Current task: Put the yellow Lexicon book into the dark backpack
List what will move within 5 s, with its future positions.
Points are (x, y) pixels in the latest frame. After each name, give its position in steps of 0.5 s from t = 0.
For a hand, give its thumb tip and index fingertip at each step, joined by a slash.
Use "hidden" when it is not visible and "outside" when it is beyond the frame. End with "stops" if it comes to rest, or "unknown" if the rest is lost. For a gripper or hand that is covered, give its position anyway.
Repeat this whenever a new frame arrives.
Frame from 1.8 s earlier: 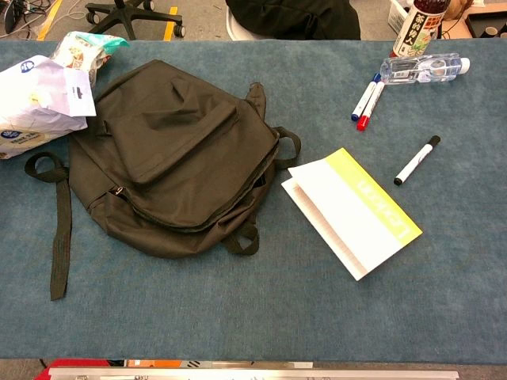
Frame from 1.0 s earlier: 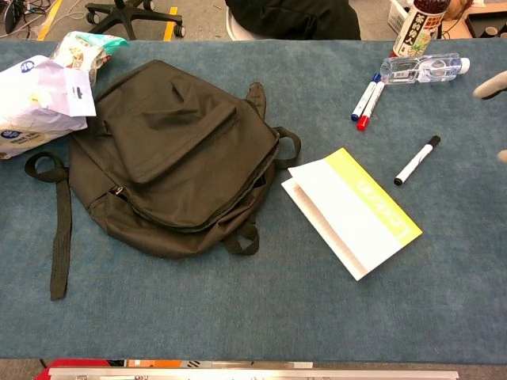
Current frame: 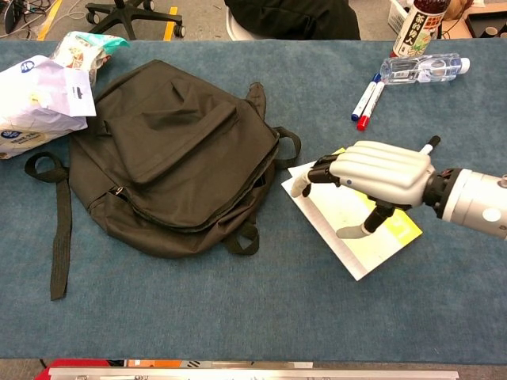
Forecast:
yellow and white Lexicon book: (352, 212) (352, 212) (378, 205) (403, 190) (407, 187) (407, 187) (406, 186) (403, 186) (397, 180) (388, 171) (384, 169)
black-capped marker: (417, 161) (417, 161) (433, 163) (474, 178) (483, 181) stops
right robot hand: (339, 234)/(294, 194) (313, 248)/(269, 212) (334, 214)/(298, 176) (368, 172)/(338, 128) (448, 197)/(406, 149) (464, 213)/(416, 168) (450, 222)/(396, 177) (444, 226)/(388, 180) (431, 224)/(375, 175) (387, 208)/(336, 154) (409, 192)/(360, 135)

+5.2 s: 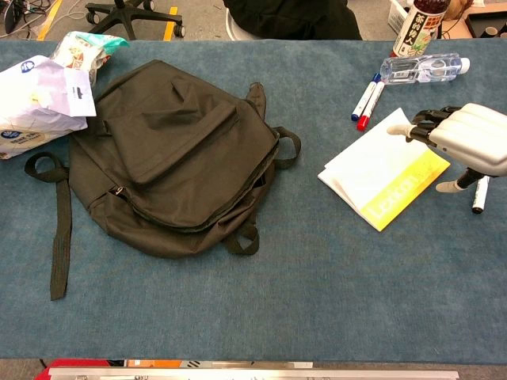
yellow and white Lexicon book: (384, 169) (384, 169) (384, 171) (384, 171) (379, 170) (358, 160) (337, 152) (333, 147) (349, 127) (375, 89) (428, 26)
blue-capped marker: (366, 97) (366, 97) (366, 97) (366, 97) (364, 96) (356, 93) (340, 85) (336, 83) stops
red-capped marker: (370, 106) (370, 106) (370, 106) (370, 106) (369, 105) (362, 101) (350, 93) (347, 90) (347, 90) hidden (347, 90)
right robot hand: (438, 188)/(389, 131) (439, 184)/(391, 133) (435, 183)/(385, 134) (436, 182)/(385, 135) (430, 179)/(381, 133) (409, 160)/(370, 122) (386, 143)/(363, 122) (374, 131)/(369, 127) (387, 116)/(385, 110) (417, 80)/(414, 70) (490, 17)/(487, 2)

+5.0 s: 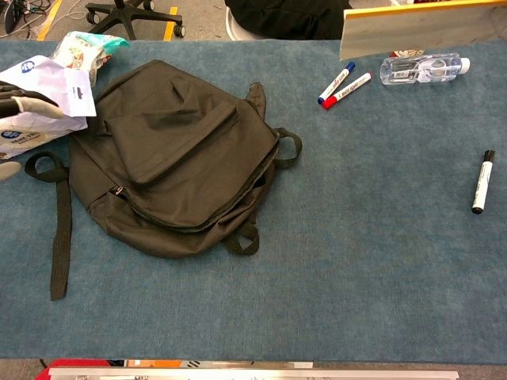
yellow and white Lexicon book: (428, 26) (453, 8) (456, 10) (465, 4) (471, 1) (471, 0) (469, 0) (440, 38) (394, 78) (303, 119) (227, 139)
left robot hand: (18, 166)/(61, 114) (101, 215)/(154, 175) (134, 227)/(184, 183) (160, 221)/(207, 175) (178, 209)/(212, 168) (179, 196)/(194, 180) (179, 187)/(185, 180) (141, 148)/(148, 134) (128, 120)/(128, 97) (120, 107)/(120, 81) (110, 100)/(109, 72)
right robot hand: (490, 17)/(487, 2) outside outside outside outside outside outside outside (458, 68)/(456, 52) (353, 105)/(347, 93) (274, 124)/(265, 113)

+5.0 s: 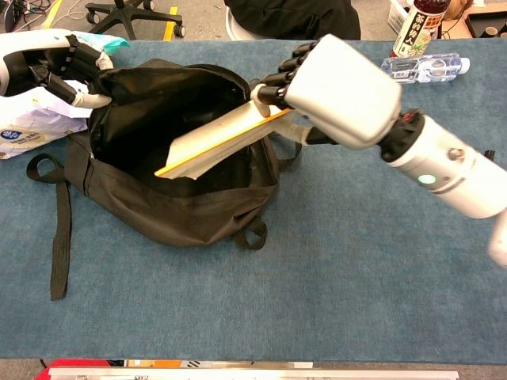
yellow and white Lexicon book: (227, 139) (197, 144) (196, 150) (202, 152) (188, 146) (183, 149) (179, 146) (179, 146) (177, 142) (190, 154) (189, 152)
left robot hand: (110, 100)/(109, 72) (102, 98)/(99, 69) (95, 100)/(93, 71) (87, 101)/(84, 73) (84, 105)/(80, 76) (85, 106)/(80, 78) (82, 105)/(78, 78) (78, 107)/(76, 79) (77, 107)/(76, 81) (74, 110)/(74, 83) (73, 111)/(72, 85)
right robot hand: (274, 124)/(265, 113) (241, 132)/(230, 121) (237, 147)/(226, 137) (243, 166)/(231, 155) (220, 168)/(206, 158) (204, 171)/(188, 161) (200, 167)/(181, 153) (201, 168)/(177, 149) (212, 159)/(185, 137) (231, 171)/(206, 144) (225, 173)/(203, 146)

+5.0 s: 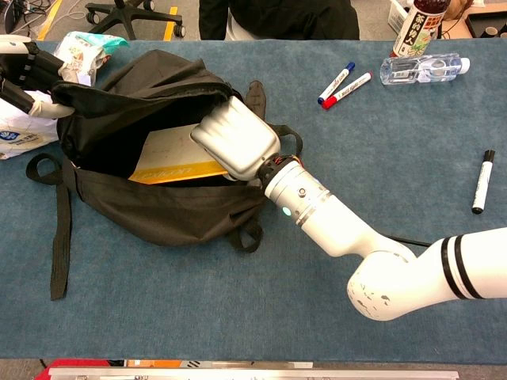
yellow and white Lexicon book: (189, 152) (185, 153) (189, 164) (189, 164) (184, 162) (173, 155) (173, 159) (173, 161) hidden hidden hidden
dark backpack: (168, 148) (168, 149) (168, 150) (168, 150) (168, 150) (167, 150) (168, 151) (172, 155) (176, 159) stops
left robot hand: (73, 111)/(72, 85) (72, 113)/(71, 87) (72, 115)/(72, 89) (71, 115)/(70, 89) (70, 115)/(70, 89) (69, 115)/(68, 90) (70, 119)/(71, 95) (75, 129)/(90, 94) (79, 129)/(109, 75) outside outside
right robot hand: (225, 173)/(203, 146) (229, 176)/(222, 156) (255, 185)/(244, 165) (254, 184)/(243, 166) (237, 180)/(225, 162) (229, 171)/(216, 152) (267, 169)/(257, 147) (335, 149)/(327, 123) (368, 136)/(362, 108) outside outside

